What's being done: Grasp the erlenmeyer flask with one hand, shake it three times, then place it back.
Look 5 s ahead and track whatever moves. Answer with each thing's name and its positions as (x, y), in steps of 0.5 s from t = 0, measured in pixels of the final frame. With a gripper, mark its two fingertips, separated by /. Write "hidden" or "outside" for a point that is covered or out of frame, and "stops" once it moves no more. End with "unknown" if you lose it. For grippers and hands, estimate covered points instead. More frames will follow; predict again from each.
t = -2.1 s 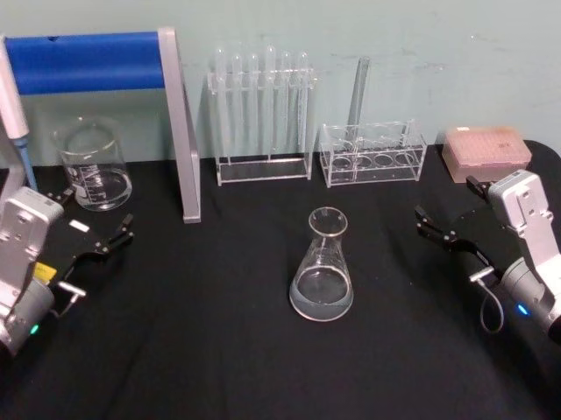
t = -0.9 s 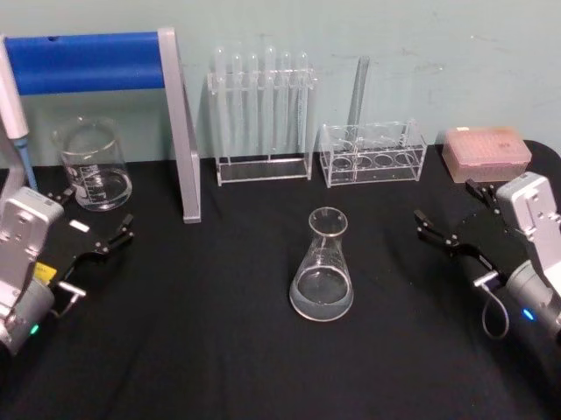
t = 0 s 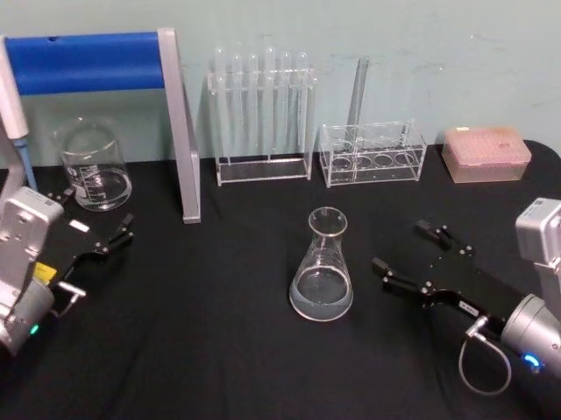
glass erlenmeyer flask: (323, 270) (323, 270) (323, 270) (323, 270) (323, 270) (323, 270) (323, 269) (326, 261) (332, 245) (342, 222) (332, 228)
robot's right gripper: (378, 262)/(419, 226) (345, 269)/(385, 231) (321, 257)/(360, 220) (304, 247)/(344, 212) (300, 243)/(340, 208) (300, 245)/(340, 210) (305, 239)/(334, 213) (311, 233)/(329, 218) (322, 201)/(341, 185) (334, 178)/(354, 161) (334, 180)/(355, 163)

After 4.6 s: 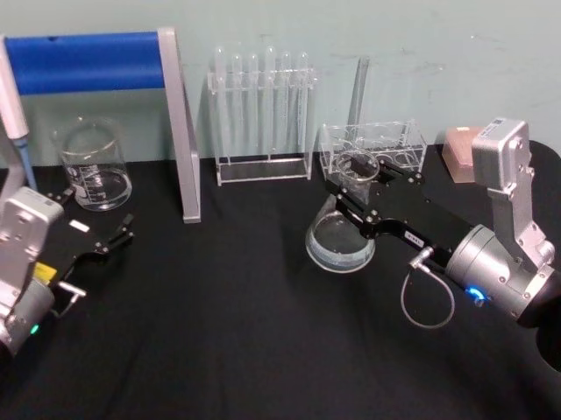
glass erlenmeyer flask: (344, 217) (329, 231) (314, 245) (300, 259) (322, 238) (344, 218) (366, 197) (350, 210) (334, 224) (317, 237) (284, 277)
robot's right gripper: (334, 178)/(355, 161) (334, 180)/(354, 163) (326, 186)/(346, 169) (286, 221)/(305, 200) (265, 247)/(283, 224) (304, 199)/(324, 181) (359, 158)/(381, 144) (391, 142)/(414, 130) (363, 157)/(385, 144) (303, 200)/(323, 182) (268, 241)/(286, 218)

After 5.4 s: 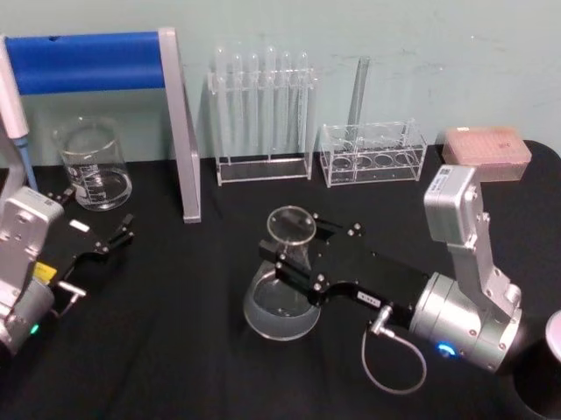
glass erlenmeyer flask: (283, 278) (323, 228) (374, 191) (401, 179) (369, 201) (337, 222) (306, 246) (283, 272) (289, 266) (328, 227) (375, 189)
robot's right gripper: (267, 242)/(286, 219) (314, 188)/(335, 171) (366, 153)/(389, 140) (394, 140)/(417, 129) (378, 148)/(401, 136) (331, 174)/(353, 159) (292, 207)/(313, 189) (267, 235)/(286, 213) (268, 234)/(287, 212) (319, 182)/(340, 166) (371, 149)/(393, 136)

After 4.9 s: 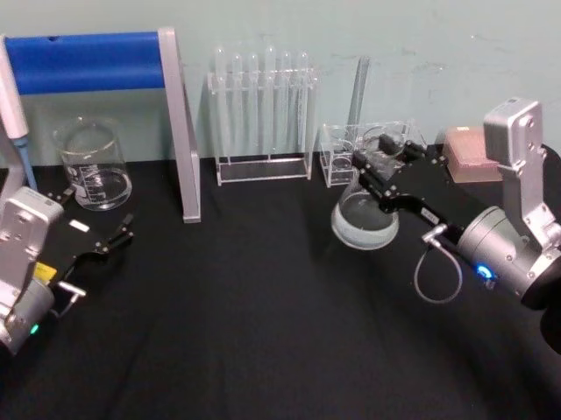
glass erlenmeyer flask: (369, 192) (401, 177) (398, 178) (366, 198) (350, 215) (343, 228) (338, 244) (334, 258) (332, 268) (330, 272) (330, 273)
robot's right gripper: (362, 154)/(384, 141) (394, 137)/(417, 125) (389, 139)/(412, 128) (355, 159)/(377, 145) (337, 171)/(358, 157) (330, 186)/(351, 172) (326, 206)/(346, 192) (322, 221)/(342, 207) (318, 233)/(337, 218) (316, 238)/(335, 223) (316, 240)/(335, 225)

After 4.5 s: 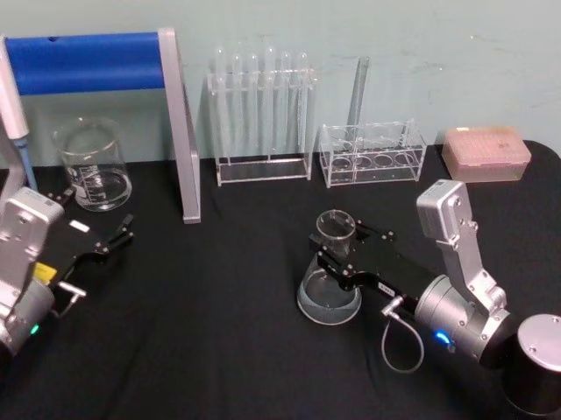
robot's right gripper: (316, 238)/(335, 223) (316, 240)/(335, 225) (310, 247)/(340, 223) (305, 251)/(347, 218) (319, 265)/(359, 228) (356, 290)/(394, 250) (401, 245)/(446, 215) (408, 202)/(459, 174) (400, 206)/(448, 175) stops

